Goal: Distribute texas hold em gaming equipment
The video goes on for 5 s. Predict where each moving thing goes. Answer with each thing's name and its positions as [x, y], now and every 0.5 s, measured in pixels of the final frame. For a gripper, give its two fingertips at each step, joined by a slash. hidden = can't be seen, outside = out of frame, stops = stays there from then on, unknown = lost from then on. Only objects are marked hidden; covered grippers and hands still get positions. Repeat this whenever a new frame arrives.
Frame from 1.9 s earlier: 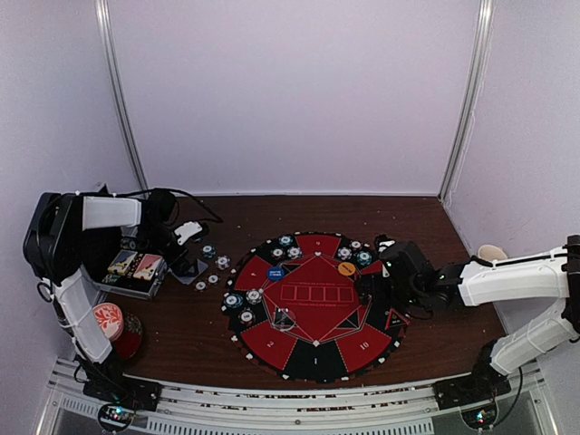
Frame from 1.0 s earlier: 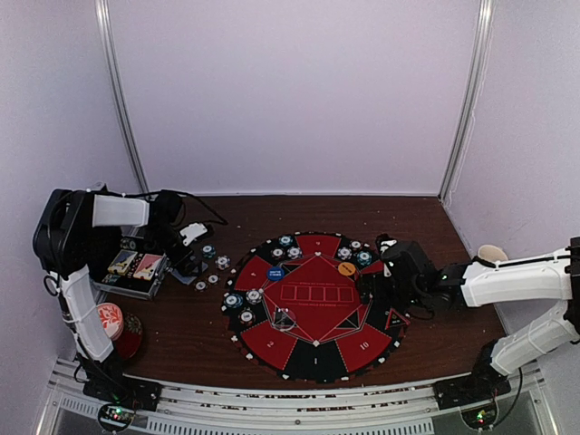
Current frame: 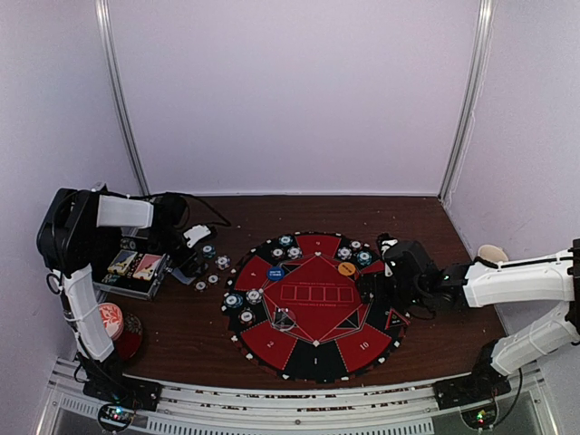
deck of blue-backed cards: [187, 273] [187, 273] [187, 273] [186, 274] [186, 274] [185, 275] [186, 274] [189, 270] [197, 267] [206, 277] [214, 286]
blue-backed playing card: [187, 272] [187, 272] [187, 272] [186, 273] [186, 273] [185, 274] [186, 274] [189, 269] [197, 266] [206, 276] [214, 286]
left gripper: [188, 278]/[203, 266] [189, 277]/[203, 266] [189, 277]/[203, 266] [190, 278]/[203, 267] [190, 279]/[203, 268] [187, 279]/[201, 269] [186, 277]/[201, 269] [187, 272]/[203, 263] [194, 270]/[210, 261] [205, 281]/[219, 271] [213, 290]/[227, 279]
right gripper: [363, 302]/[356, 284] [364, 301]/[356, 283] [364, 300]/[356, 282] [364, 301]/[356, 283] [363, 300]/[355, 282] [360, 296]/[351, 278] [345, 289]/[335, 271] [302, 275]/[290, 259] [264, 271]/[252, 255] [248, 276]/[236, 261] [234, 281]/[223, 267]

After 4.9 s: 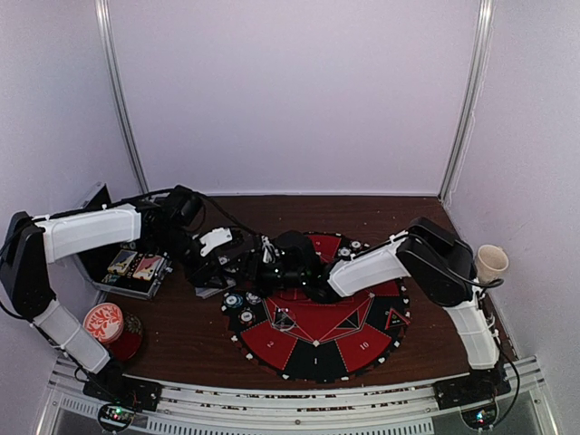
deck of blue-backed cards: [214, 285] [214, 290] [215, 297] [223, 302] [234, 287] [239, 284] [241, 284] [242, 284] [243, 285] [243, 287] [244, 290]
blue-backed playing card: [214, 285] [214, 289] [215, 296] [223, 301] [234, 285] [239, 282] [241, 282] [243, 282] [244, 283] [244, 285] [244, 288]
left gripper: [213, 289]/[227, 278] [215, 293]/[228, 282] [217, 299]/[229, 287] [223, 303]/[235, 289] [233, 301]/[242, 276] [240, 301]/[247, 274] [242, 302]/[248, 275] [243, 303]/[249, 276] [245, 304]/[250, 276] [244, 306]/[250, 280] [243, 309]/[250, 283]
right gripper: [235, 280]/[224, 266] [231, 283]/[221, 270] [229, 286]/[219, 273] [238, 293]/[225, 283] [249, 282]/[237, 272] [256, 280]/[244, 270] [257, 280]/[245, 268] stops

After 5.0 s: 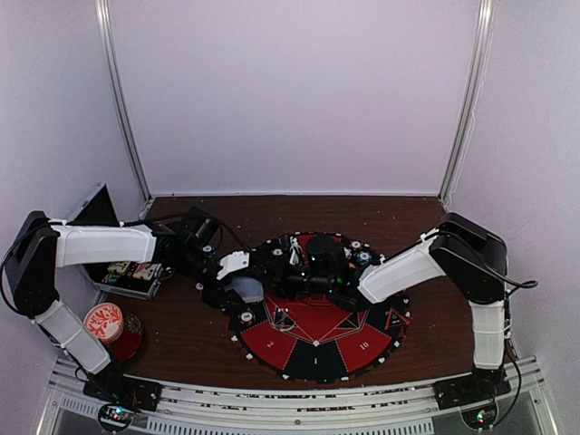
blue-backed playing card: [244, 288] [243, 292] [243, 292] [245, 291] [248, 290] [251, 289] [255, 288] [261, 286] [292, 269] [325, 258] [328, 251]
right gripper: [259, 282]/[248, 268] [251, 285]/[241, 273] [245, 291]/[236, 283] [245, 291]/[241, 286] [251, 289]/[249, 286] [256, 288]/[255, 285] [264, 286]/[263, 284] [270, 281]/[269, 279] [301, 267]/[300, 264] [333, 258]/[332, 255] [336, 251]/[335, 248]

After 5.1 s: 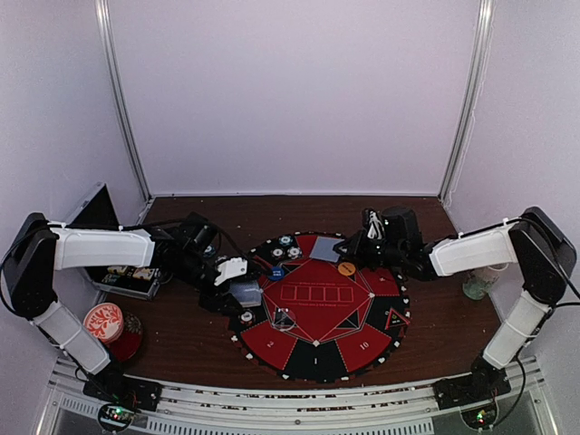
blue-backed playing card: [326, 249] [284, 238] [258, 251] [258, 255] [257, 258] [256, 260] stops
right gripper: [334, 249]/[333, 247] [291, 238]/[290, 236] [262, 251]/[261, 248] [261, 256]/[260, 253] [260, 259]/[257, 252] [260, 258]/[256, 248] [260, 255]/[256, 244] [266, 254]/[260, 242] [276, 265]/[267, 252] [263, 286]/[253, 274] [248, 289]/[239, 277]

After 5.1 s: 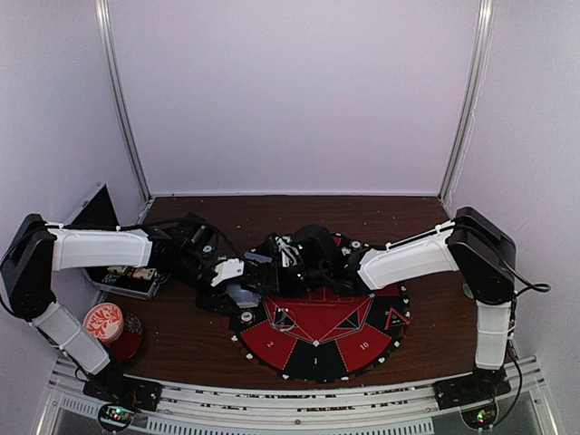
blue-backed playing card: [242, 293] [241, 293] [241, 294] [242, 294] [245, 293] [250, 292] [253, 292] [253, 291] [285, 286] [359, 282] [377, 281]
right gripper: [246, 289]/[237, 277] [246, 291]/[237, 280] [243, 294]/[236, 286] [239, 298]/[235, 292] [246, 293]/[245, 291] [254, 293]/[253, 290] [256, 290]/[255, 287] [261, 290]/[260, 287] [292, 287]/[291, 285] [364, 284]/[363, 281] [383, 283]/[382, 280]

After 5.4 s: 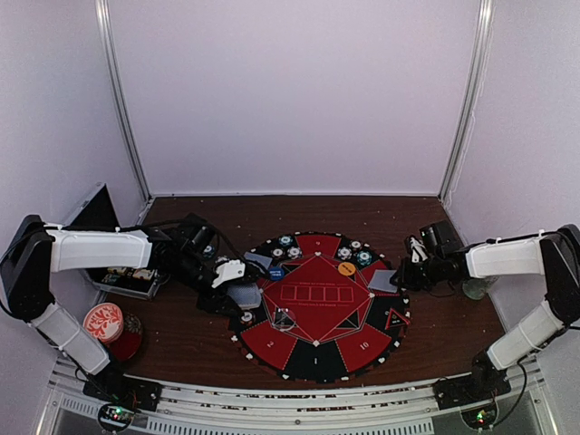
deck of blue-backed cards: [243, 295] [243, 295] [243, 295] [243, 296] [243, 296] [242, 296] [242, 296] [242, 297] [242, 297] [242, 294] [235, 279]
blue-backed playing card: [243, 294] [243, 294] [243, 294] [243, 294] [243, 295] [243, 295] [244, 295] [245, 295] [249, 294] [276, 285] [271, 312]
left gripper: [239, 314]/[246, 287] [239, 314]/[246, 287] [239, 314]/[246, 287] [239, 315]/[246, 287] [239, 315]/[246, 288] [239, 315]/[246, 288] [239, 315]/[246, 288] [239, 315]/[246, 288] [239, 315]/[246, 288] [238, 313]/[246, 286] [231, 298]/[240, 272]
right gripper: [391, 282]/[390, 279] [395, 278]/[390, 269] [383, 273]/[374, 262] [322, 285]/[306, 271] [263, 298]/[251, 287] [258, 298]/[249, 288] [253, 297]/[247, 290] [250, 294]/[249, 291] [254, 291]/[254, 288] [282, 285]/[281, 282] [276, 312]/[275, 309]

